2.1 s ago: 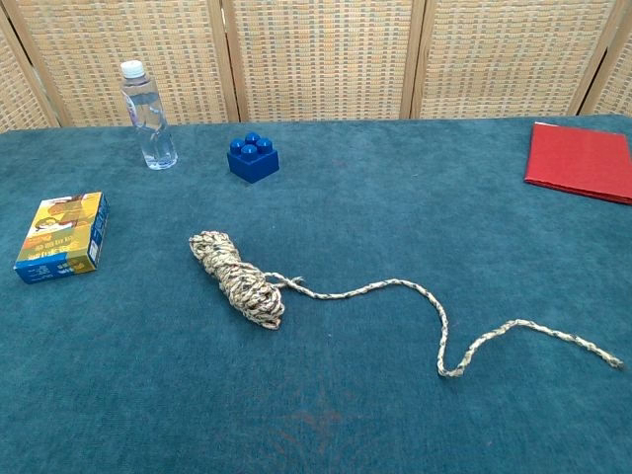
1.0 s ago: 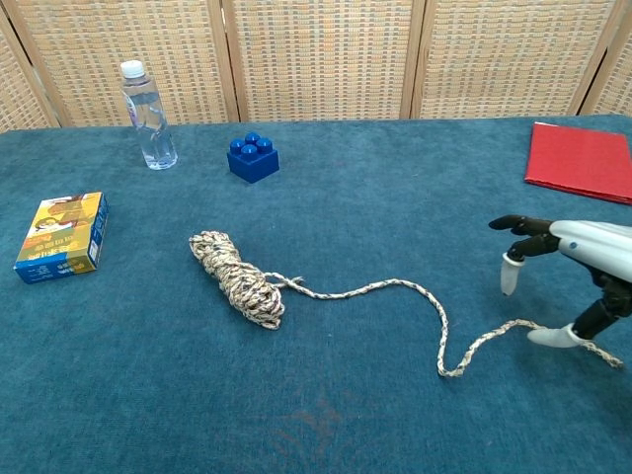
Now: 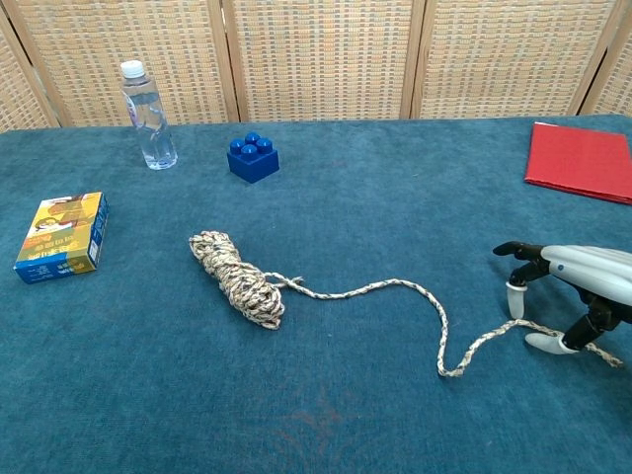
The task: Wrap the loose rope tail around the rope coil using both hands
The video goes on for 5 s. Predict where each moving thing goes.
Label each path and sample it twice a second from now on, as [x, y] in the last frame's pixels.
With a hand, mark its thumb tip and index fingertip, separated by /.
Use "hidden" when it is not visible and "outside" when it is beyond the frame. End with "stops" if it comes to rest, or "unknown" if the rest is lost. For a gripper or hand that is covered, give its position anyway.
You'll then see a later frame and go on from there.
coiled braided rope with loose tail: [263, 287] [263, 287] [263, 287] [263, 287] [263, 287] [263, 287] [263, 287] [267, 276] [286, 221] [316, 172] [357, 149]
left robot hand: outside outside outside outside [61, 185]/[133, 105] [150, 261]/[248, 202] [191, 269]/[263, 238] [214, 271]/[258, 253] [235, 216]/[264, 194] [265, 176]/[283, 136] [303, 152]/[320, 114]
right robot hand: [526, 338]/[517, 318] [524, 331]/[523, 326] [526, 323]/[528, 319] [586, 278]/[587, 274] [630, 257]/[630, 250] [630, 249]/[630, 241] [630, 240]/[630, 232] [630, 235]/[630, 227] outside [630, 180]/[630, 170] [617, 74]/[615, 67]

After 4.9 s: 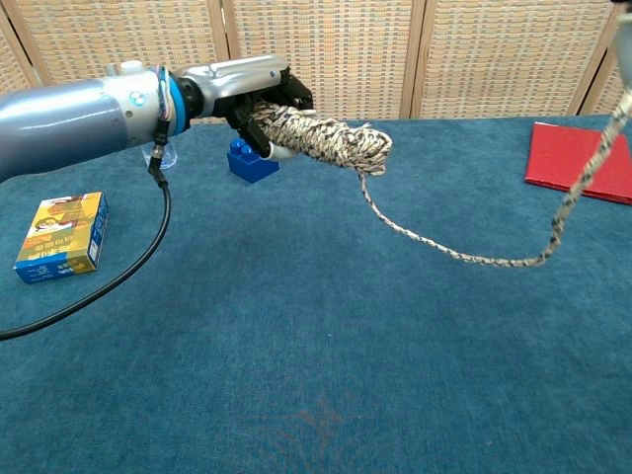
coiled braided rope with loose tail: [352, 148] [377, 150] [405, 174] [423, 184] [433, 168] [449, 193] [450, 191] [447, 160] [442, 94] [443, 61] [438, 37]
left robot hand: [297, 151]/[314, 113] [327, 156]/[342, 118] [364, 181]/[382, 145] [383, 191]/[408, 155] [400, 177]/[417, 142] [413, 199]/[437, 166] [412, 196]/[440, 162] [404, 172]/[431, 126] [398, 115]/[411, 66] [400, 81]/[399, 34] [396, 56]/[390, 9]
right robot hand: [630, 93]/[630, 84] [556, 0]/[553, 0] outside outside outside outside outside outside [512, 16]/[515, 5] [514, 41]/[517, 29] [519, 60]/[520, 50]

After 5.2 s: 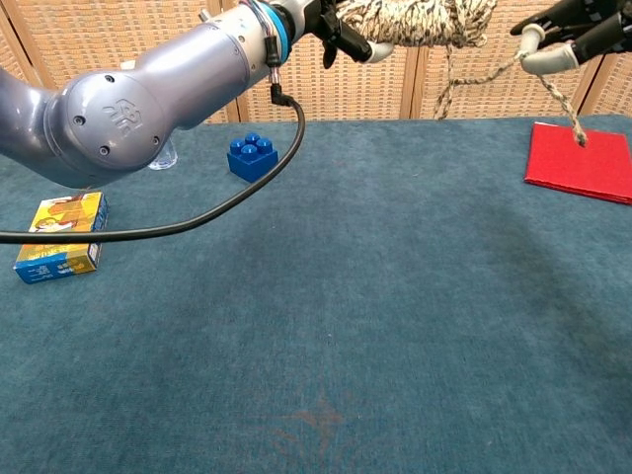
coiled braided rope with loose tail: [434, 28] [419, 22] [417, 55] [429, 107] [437, 129] [438, 140] [440, 136] [444, 107] [436, 22] [417, 8] [415, 14]
left robot hand: [393, 46]/[387, 0] [374, 36]/[367, 0] [374, 69]/[367, 26] [391, 120]/[397, 79] [402, 140]/[416, 101] [404, 152]/[422, 113] [405, 148]/[427, 106] [405, 123]/[423, 75] [402, 52]/[404, 2] [389, 30]/[385, 0] [386, 38]/[381, 0]
right robot hand: [521, 64]/[522, 55] [541, 76]/[543, 67] [540, 68]/[539, 59] outside outside outside outside [454, 0]/[454, 0] [465, 65]/[466, 56] [469, 110]/[467, 100] [474, 130]/[473, 119]

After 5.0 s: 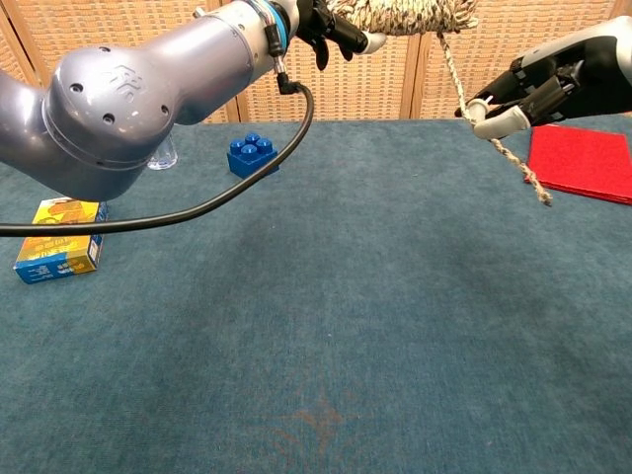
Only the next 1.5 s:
coiled braided rope with loose tail: [415, 14] [415, 13] [410, 15] [375, 61]
left robot hand: [386, 38]/[381, 0] [386, 31]/[380, 0] [385, 17]/[378, 0] [363, 0]/[357, 0]
right robot hand: [474, 130]/[473, 119] [487, 154]/[480, 131] [541, 164]/[507, 85] [629, 164]/[594, 73]

